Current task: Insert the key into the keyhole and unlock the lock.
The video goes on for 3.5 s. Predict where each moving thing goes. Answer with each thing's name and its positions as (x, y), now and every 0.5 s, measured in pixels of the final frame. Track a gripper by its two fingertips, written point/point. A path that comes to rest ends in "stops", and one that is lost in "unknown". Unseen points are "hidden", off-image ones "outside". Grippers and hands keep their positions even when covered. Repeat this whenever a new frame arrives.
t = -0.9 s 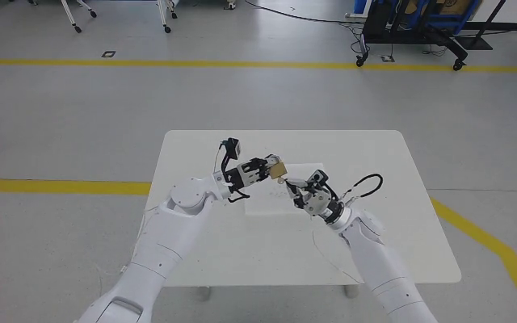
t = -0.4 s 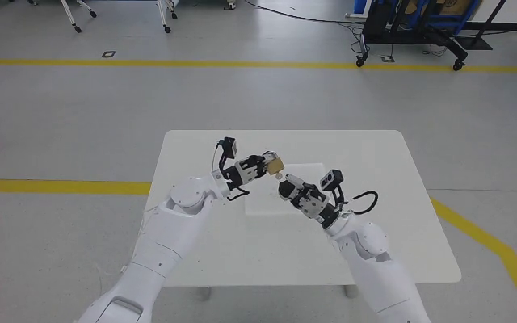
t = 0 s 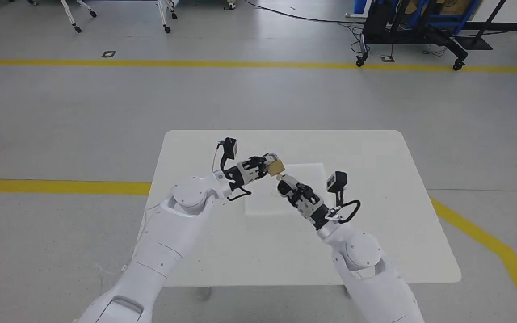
brass padlock: (275, 166) (275, 166) (275, 167) (277, 171) (271, 171) (274, 179) stops
small key with ring: (279, 176) (279, 177) (280, 177) (284, 180) (273, 181) (279, 185) (282, 186) (284, 187)
robot's left gripper: (279, 157)/(279, 156) (279, 157)/(279, 157) (281, 159)/(281, 158) (281, 159)/(281, 159) (278, 155)/(278, 155) (274, 171)/(274, 171) (265, 190)/(282, 177) (251, 160)/(273, 138)
robot's right gripper: (284, 174)/(281, 179) (280, 174)/(279, 176) (278, 175)/(278, 175) (283, 179)/(283, 179) (293, 172)/(281, 187) (350, 167)/(320, 191) (350, 167)/(320, 191) (383, 152)/(341, 173)

